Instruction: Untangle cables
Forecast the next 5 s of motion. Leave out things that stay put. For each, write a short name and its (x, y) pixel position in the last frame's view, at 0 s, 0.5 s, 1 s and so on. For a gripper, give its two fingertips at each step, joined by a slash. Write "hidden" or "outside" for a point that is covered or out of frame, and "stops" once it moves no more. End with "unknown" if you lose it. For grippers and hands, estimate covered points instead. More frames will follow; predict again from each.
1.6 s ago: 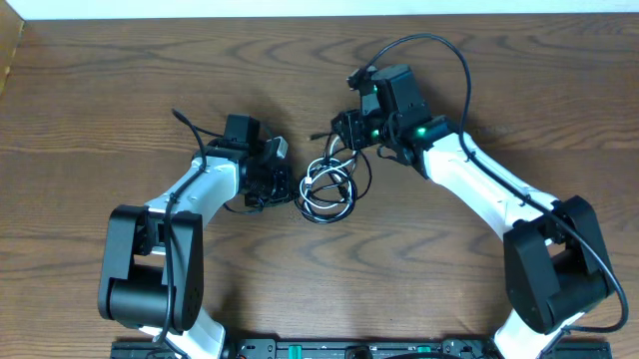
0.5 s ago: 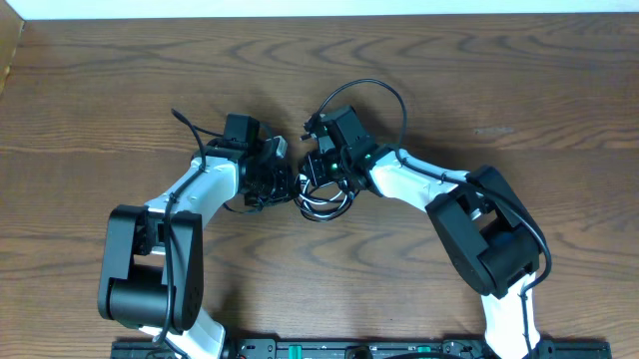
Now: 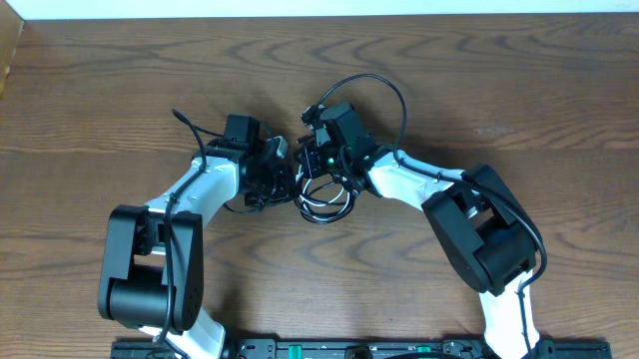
black cable: (326, 189) (329, 185) (331, 182) (332, 181) (329, 179) (313, 166) (310, 161) (307, 165) (297, 169) (292, 172) (291, 172)
white cable: (323, 183) (326, 178) (329, 174) (330, 174) (328, 173) (314, 163) (308, 164) (303, 168) (293, 168) (287, 168) (285, 167)
robot's left gripper: (297, 195)/(298, 195) (291, 197)/(304, 194) (289, 201)/(309, 195) (297, 207)/(318, 200) (304, 203)/(305, 203) (282, 181)/(284, 180) (289, 168)/(290, 167) (287, 167)/(289, 167) (269, 164)/(274, 164) (250, 166)/(261, 164) (250, 170)/(262, 167)
robot's right gripper: (295, 156)/(296, 155) (313, 131)/(321, 129) (357, 160)/(369, 159) (369, 167)/(387, 165) (367, 167)/(386, 165) (364, 164)/(378, 162) (339, 171)/(360, 164) (322, 163)/(339, 151) (307, 164)/(309, 163) (299, 166)/(302, 164) (295, 166)/(307, 159)

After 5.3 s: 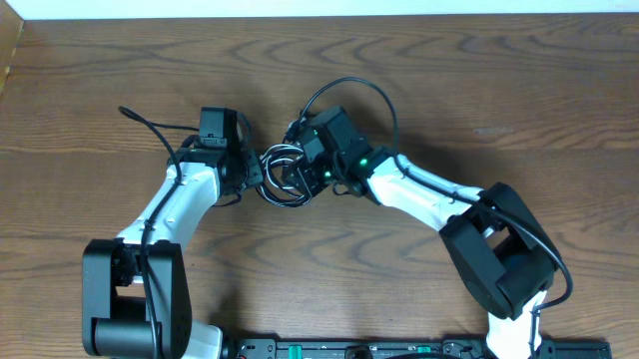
black cable: (291, 172) (291, 172) (291, 172) (291, 172) (292, 171) (292, 171) (286, 148) (287, 158) (302, 159) (306, 144) (306, 140)
white cable: (284, 167) (282, 167) (283, 167) (289, 168) (294, 168) (288, 166) (284, 155) (288, 163) (301, 165) (303, 150) (302, 145)
robot's left gripper: (244, 178)/(256, 174) (226, 177)/(237, 171) (231, 175)/(243, 169) (238, 170)/(259, 162) (254, 176)/(275, 169) (265, 178)/(272, 175) (263, 174)/(267, 173) (240, 178)/(259, 171) (256, 174)/(275, 167) (257, 173)/(276, 166) (262, 173)/(282, 167)
robot's right gripper: (283, 178)/(294, 171) (268, 211)/(281, 200) (268, 215)/(278, 205) (303, 156)/(317, 150) (320, 146)/(342, 140) (299, 143)/(300, 143) (281, 121)/(281, 121) (303, 127)/(303, 127) (307, 124)/(307, 124) (314, 112)/(314, 112) (320, 105)/(320, 105)

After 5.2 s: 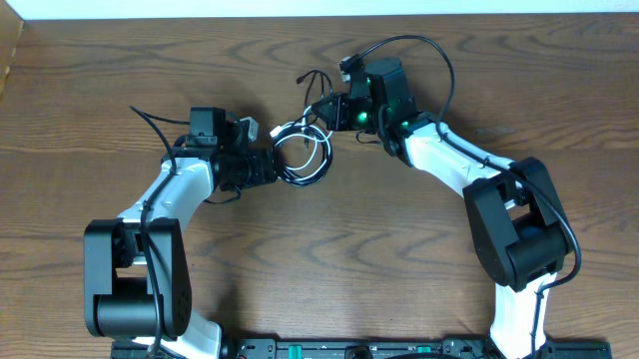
black cable: (305, 141) (296, 147) (293, 143) (299, 146) (307, 150) (307, 155) (302, 159) (302, 161) (302, 163) (304, 163) (313, 161)
white cable: (302, 146) (293, 151) (290, 149) (299, 149) (309, 153) (309, 163) (299, 163) (300, 164) (301, 164) (299, 164) (310, 162)
robot's left gripper: (261, 174)/(282, 169) (253, 172)/(275, 166) (259, 169)/(270, 165) (278, 169)/(279, 169) (301, 168)/(302, 168) (290, 162)/(290, 162) (282, 165)/(283, 164) (292, 163)/(293, 162) (300, 161)/(300, 161) (282, 161)/(282, 161) (236, 182)/(243, 175)
robot's right gripper: (313, 108)/(313, 108) (301, 112)/(301, 112) (299, 110)/(299, 110) (312, 113)/(312, 113) (333, 111)/(338, 111) (311, 118)/(337, 113) (315, 179)/(343, 177) (311, 183)/(341, 174) (306, 164)/(336, 156) (332, 160)/(366, 150) (357, 149)/(392, 143)

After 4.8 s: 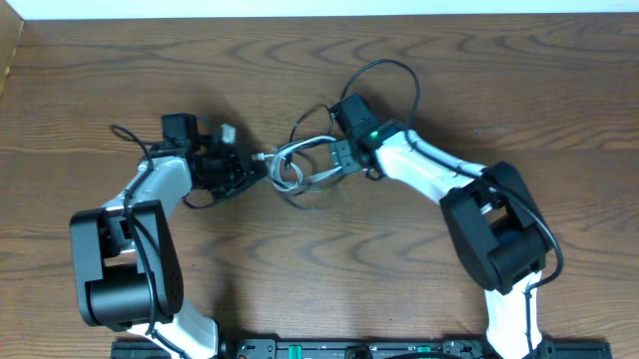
black cable: (305, 163) (326, 158) (330, 156) (330, 156) (330, 156) (330, 156) (330, 156) (334, 152) (313, 163) (313, 163) (313, 155)
white cable: (299, 164) (327, 160) (332, 160) (332, 161) (332, 161) (332, 161) (332, 160) (333, 153) (310, 143) (321, 149) (318, 135)
robot's left gripper: (260, 176)/(263, 173) (234, 183)/(246, 171) (235, 183)/(247, 170) (235, 183)/(248, 170) (235, 183)/(248, 170) (235, 183)/(248, 170) (237, 183)/(249, 170) (237, 183)/(250, 170) (251, 173)/(264, 161) (266, 165)/(276, 157) (254, 171)/(267, 161)
robot's right gripper: (343, 158)/(378, 149) (346, 151)/(376, 143) (337, 138)/(361, 130) (324, 140)/(338, 137) (308, 146)/(327, 141) (306, 140)/(319, 137) (311, 141)/(311, 141) (308, 119)/(308, 119) (291, 107)/(291, 107) (289, 105)/(289, 105) (285, 81)/(285, 81)

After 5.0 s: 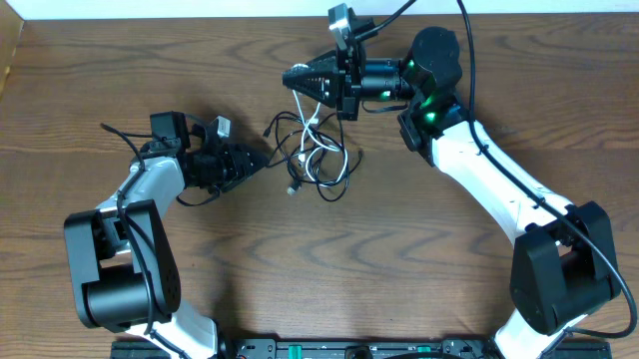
black cable: (313, 155) (308, 141) (308, 153) (309, 175) (310, 172) (312, 167) (314, 162) (314, 162) (299, 161) (274, 160) (249, 160)
white cable: (318, 135) (320, 122) (319, 136) (318, 158) (319, 154) (321, 147) (322, 140) (321, 138) (320, 129) (320, 116) (320, 102)
robot's left gripper: (254, 171)/(267, 161) (266, 164)/(278, 155) (264, 164)/(277, 155) (263, 164)/(276, 155) (269, 167)/(282, 158) (280, 170)/(292, 162) (292, 172)/(305, 165) (292, 175)/(307, 167) (296, 172)/(297, 171) (236, 180)/(237, 179) (201, 190)/(202, 189)
robot's right gripper: (285, 81)/(285, 81) (283, 68)/(283, 68) (282, 96)/(282, 96) (285, 120)/(285, 120) (283, 105)/(283, 105) (283, 95)/(283, 95) (284, 88)/(284, 88) (284, 85)/(284, 85) (285, 85)/(285, 85) (318, 60)/(318, 60) (383, 42)/(383, 42)

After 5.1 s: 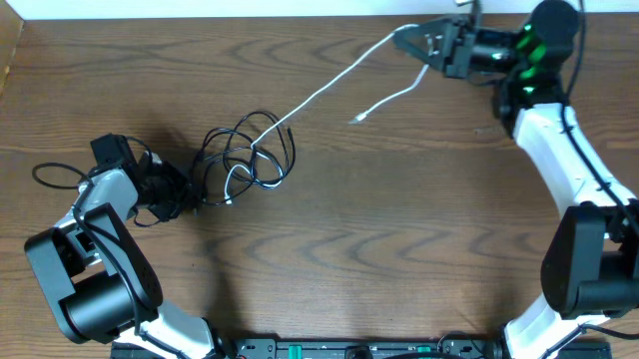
black cable: (244, 160) (246, 161) (255, 164) (261, 165) (264, 165) (264, 165) (261, 165) stops
white cable: (319, 100) (356, 115) (385, 138) (383, 150) (357, 157) (331, 162) (307, 162) (289, 164) (294, 169) (299, 173) (307, 174)
robot's left gripper: (199, 190)/(200, 189) (196, 193)/(197, 191) (191, 190)/(191, 189) (211, 162)/(211, 162) (233, 158)/(234, 158) (226, 167)/(227, 166) (212, 181)/(214, 178) stops
robot's right gripper: (398, 39)/(398, 39) (466, 62)/(466, 62) (512, 116)/(512, 116) (532, 131)/(532, 131) (443, 117)/(443, 117) (400, 128)/(420, 124) (348, 153)/(361, 152) (317, 193)/(327, 193) (291, 200)/(305, 200) (337, 158)/(362, 155) (316, 146)/(335, 144)

